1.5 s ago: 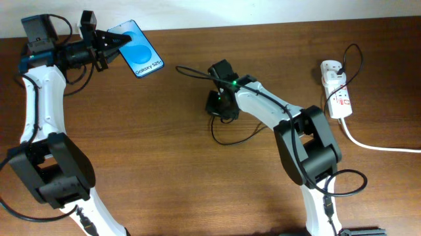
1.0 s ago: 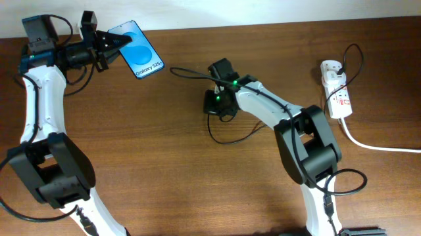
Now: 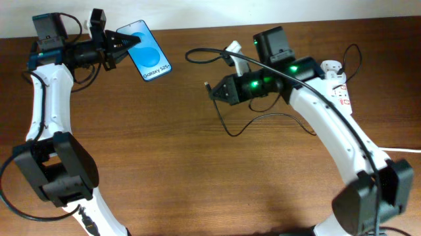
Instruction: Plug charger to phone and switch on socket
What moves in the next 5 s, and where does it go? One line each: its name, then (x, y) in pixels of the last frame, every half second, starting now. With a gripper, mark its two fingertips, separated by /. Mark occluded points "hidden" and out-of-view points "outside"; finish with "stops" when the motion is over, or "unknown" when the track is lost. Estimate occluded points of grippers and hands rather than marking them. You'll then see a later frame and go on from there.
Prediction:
blue Galaxy phone: (144, 50) (165, 55) (186, 59) (191, 61) (194, 62) (197, 63) stops
black charger cable: (284, 115) (287, 119) (289, 123) (283, 122) (280, 121) stops
robot's left gripper: (140, 41)/(139, 40) (158, 43)/(158, 42) (184, 48)/(184, 47) (189, 49)/(189, 49) (196, 51)/(196, 51) (198, 52)/(198, 51) stops
robot's right gripper: (212, 95)/(213, 95) (239, 98)/(239, 98) (241, 118)/(241, 118) (219, 119)/(219, 119) (206, 116)/(206, 116) (207, 111)/(207, 111) stops

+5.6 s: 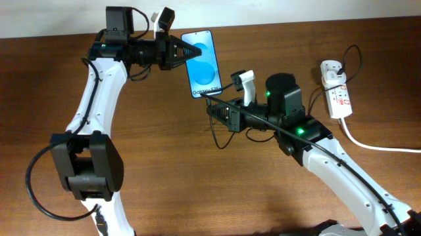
blue Galaxy phone: (201, 64) (201, 64) (201, 62) (201, 62) (204, 63) (206, 65) (202, 80) (197, 91) (193, 100) (190, 109) (192, 113)
robot's left gripper: (201, 52)/(201, 52) (201, 52)/(201, 52) (201, 51)/(201, 51) (200, 50)/(200, 50) (201, 51)/(201, 51) (206, 53)/(206, 53) (202, 68)/(202, 68) (190, 78)/(190, 77) (190, 90)/(191, 89) (190, 102)/(190, 101) (192, 105)/(193, 105)
robot's right gripper: (210, 109)/(210, 109) (210, 108)/(210, 108) (210, 107)/(210, 107) (210, 105)/(210, 105) (210, 105)/(211, 104) (210, 103)/(217, 100) (212, 105)/(222, 103) (213, 111)/(224, 109) (215, 114)/(226, 113) (216, 117)/(227, 116) (216, 119)/(228, 118)

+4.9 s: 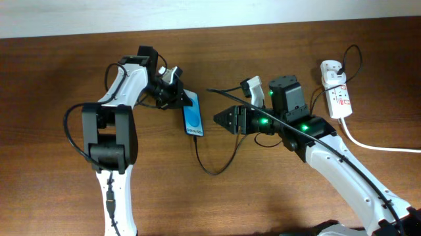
blue Galaxy phone: (192, 113) (192, 113) (191, 113) (188, 115) (184, 116) (182, 116) (177, 116) (172, 117) stops
robot's left gripper: (191, 105)/(192, 104) (191, 105)/(192, 105) (189, 106)/(192, 105) (185, 109)/(190, 106) (178, 111)/(186, 108) (172, 111)/(183, 108) (168, 111)/(179, 108) (154, 112)/(169, 110) (147, 110)/(162, 109) (132, 61)/(151, 58) (116, 39)/(141, 35)
robot's right gripper: (216, 118)/(227, 117) (216, 118)/(228, 118) (216, 118)/(228, 117) (216, 118)/(228, 117) (217, 118)/(229, 117) (216, 118)/(229, 117) (216, 118)/(229, 117) (216, 118)/(229, 117) (217, 119)/(229, 118) (230, 121)/(246, 120) (278, 106)/(282, 106)

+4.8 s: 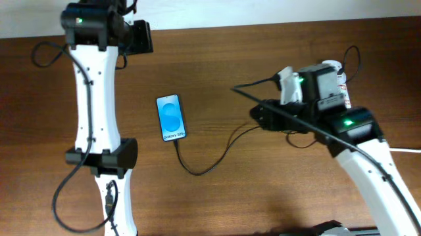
robot's left gripper: (126, 46)/(148, 42) (102, 37)/(143, 30) stops
robot's right gripper: (255, 112)/(266, 112) (314, 108)/(314, 108) (366, 110)/(366, 110) (371, 94)/(371, 94) (370, 85)/(370, 85) (365, 83)/(365, 83) (351, 88)/(351, 88) (344, 86)/(344, 86) stops

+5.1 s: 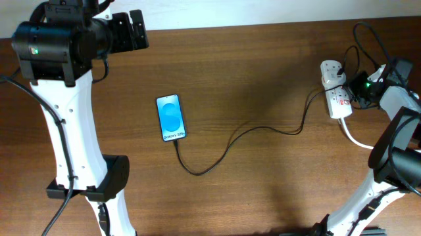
robot's right gripper: (343, 87)/(343, 87) (342, 88)/(342, 88) (346, 88)/(346, 89) (365, 88)/(365, 88) (352, 81)/(352, 81) (349, 87)/(349, 87) (344, 86)/(344, 86) stops

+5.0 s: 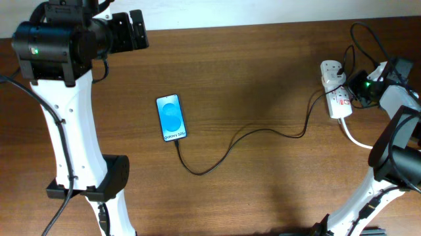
robot's right gripper: (343, 85)/(343, 85) (343, 85)/(343, 85) (342, 86)/(342, 86) (335, 88)/(335, 88) (364, 90)/(364, 90) (363, 69)/(363, 69) (319, 84)/(322, 84) (303, 113)/(335, 110) (308, 120)/(342, 118) (311, 119)/(349, 112) (301, 134)/(339, 122)

